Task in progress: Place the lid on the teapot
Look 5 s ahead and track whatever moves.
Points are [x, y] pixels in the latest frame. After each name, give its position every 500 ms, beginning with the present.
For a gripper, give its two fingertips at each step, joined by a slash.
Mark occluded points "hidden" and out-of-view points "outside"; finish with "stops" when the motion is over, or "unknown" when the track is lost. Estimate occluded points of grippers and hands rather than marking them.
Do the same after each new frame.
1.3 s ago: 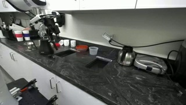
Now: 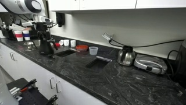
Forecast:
gripper: [49, 44]/[43, 44] [49, 45]/[43, 44] [49, 48]/[44, 47] [50, 50]/[45, 48] [50, 51]/[45, 49] [51, 55]/[47, 53] [51, 57]/[47, 55] [52, 57]/[48, 55] [53, 57]/[50, 56] [53, 57]/[51, 56] [53, 53]/[51, 52]

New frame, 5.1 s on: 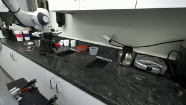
black teapot lid: [50, 54] [48, 40] [45, 35] [44, 37] [46, 38] [46, 39] stops
gripper: [53, 52]/[51, 51] [50, 38]/[48, 38] [46, 33]/[43, 33] [44, 35]/[41, 35] [49, 36]/[46, 36] [48, 37]/[45, 36] [47, 37]/[44, 37] [47, 37]/[44, 37] [47, 39]/[40, 38] [47, 37]/[39, 37] [47, 37]/[40, 36]

